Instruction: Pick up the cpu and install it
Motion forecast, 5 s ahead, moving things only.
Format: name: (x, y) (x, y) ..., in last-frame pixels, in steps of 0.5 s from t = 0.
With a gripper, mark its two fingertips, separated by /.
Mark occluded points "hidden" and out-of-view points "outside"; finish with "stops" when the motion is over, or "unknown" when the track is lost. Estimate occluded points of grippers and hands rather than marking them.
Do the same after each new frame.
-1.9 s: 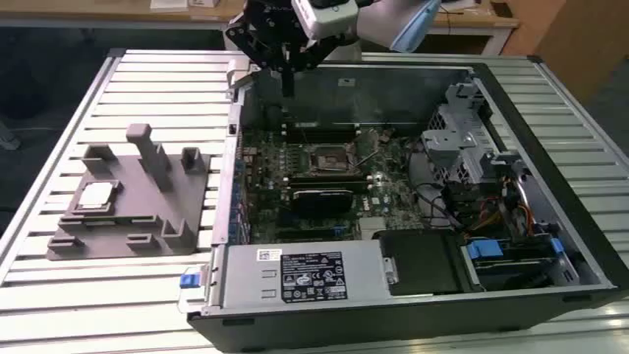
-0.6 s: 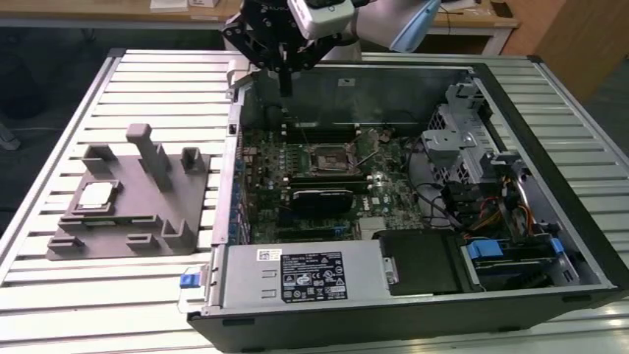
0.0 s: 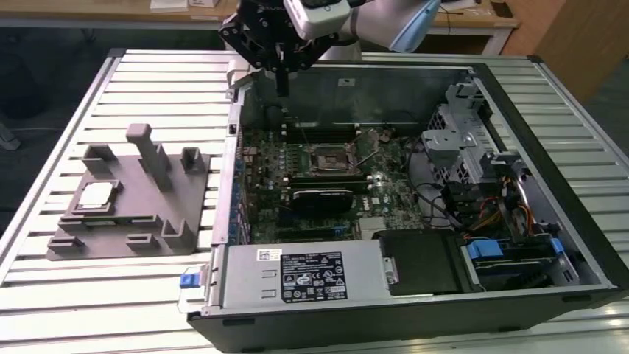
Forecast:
gripper: (287, 103)/(286, 103) (284, 103)/(284, 103) (282, 103)/(281, 103) (279, 103)/(279, 103) (276, 103)/(276, 103) (274, 103)/(274, 103) (272, 103)/(271, 103) (268, 103)/(268, 103) (264, 103)/(263, 103) (259, 104)/(258, 104) (254, 104)/(254, 104)

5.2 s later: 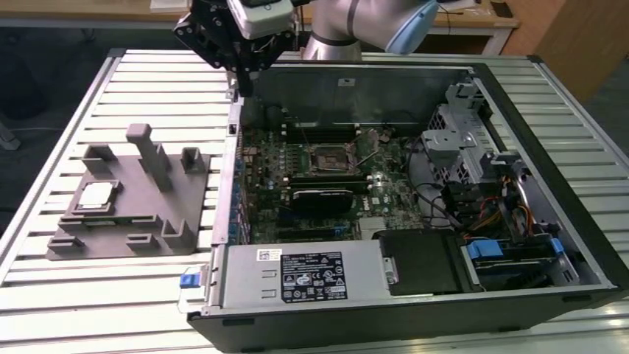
gripper: (252, 104)/(251, 104) (247, 104)/(246, 104) (241, 104)/(241, 104) (236, 104)/(236, 104) (231, 104)/(230, 104) (226, 104)/(225, 104) (220, 104)/(219, 104) (214, 104)/(214, 104) (207, 105)/(207, 105) (200, 105)/(200, 105) (193, 105)/(192, 105)

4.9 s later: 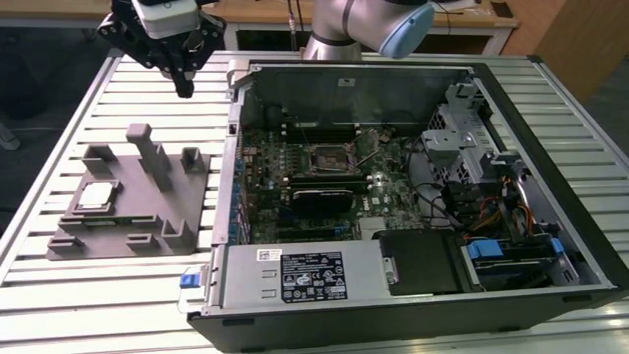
gripper: (195, 105)/(194, 105) (186, 105)/(186, 105) (177, 105)/(176, 105) (166, 105)/(166, 105) (155, 106)/(155, 106) (146, 106)/(146, 106) (141, 107)/(140, 107) (136, 109)/(136, 109) (132, 111)/(131, 111) (126, 113)/(126, 113) (124, 115)/(123, 115)

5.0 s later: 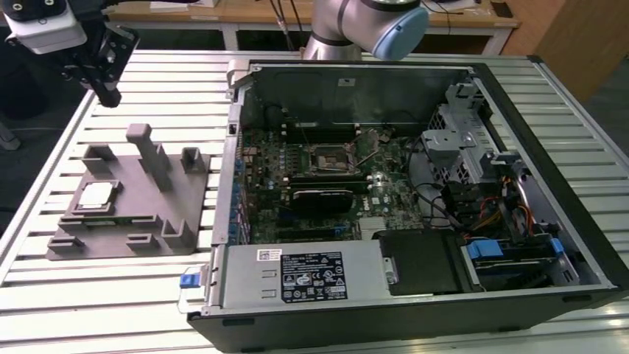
gripper: (124, 115)/(123, 115) (121, 118)/(121, 118) (119, 121)/(119, 121) (116, 123)/(116, 123) (114, 125)/(113, 125) (111, 127)/(111, 127) (109, 130)/(109, 130) (108, 133)/(107, 133) (104, 136)/(104, 136) (101, 140)/(101, 140) (98, 144)/(97, 144)

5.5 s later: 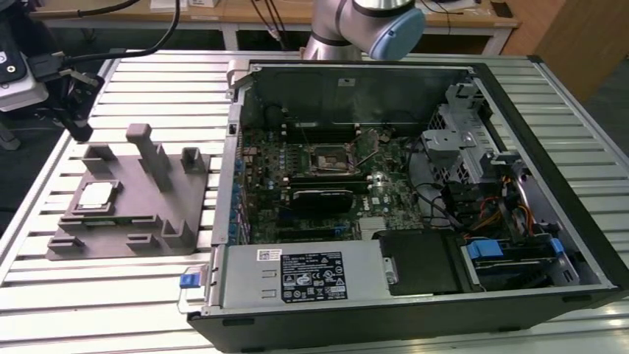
gripper: (96, 147)/(96, 147) (96, 149)/(95, 149) (96, 150)/(96, 150) (95, 150)/(95, 150) (93, 151)/(93, 151) (92, 152)/(92, 152) (91, 153)/(91, 153) (91, 155)/(91, 155) (92, 156)/(91, 156) stops

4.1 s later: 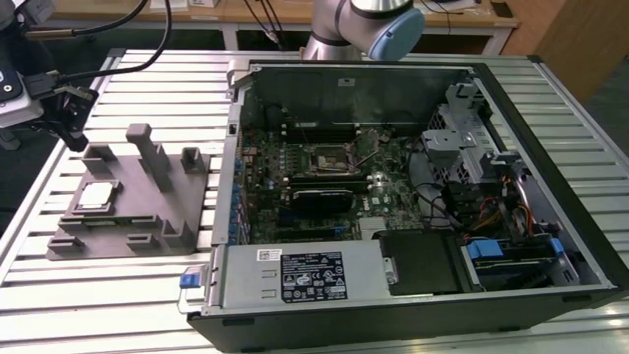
gripper: (92, 157)/(91, 157) (92, 158)/(91, 158) (91, 160)/(91, 160) (91, 161)/(91, 161) (91, 163)/(91, 163) (93, 165)/(92, 165) (93, 168)/(93, 168) (94, 171)/(93, 171) (94, 173)/(94, 173) stops

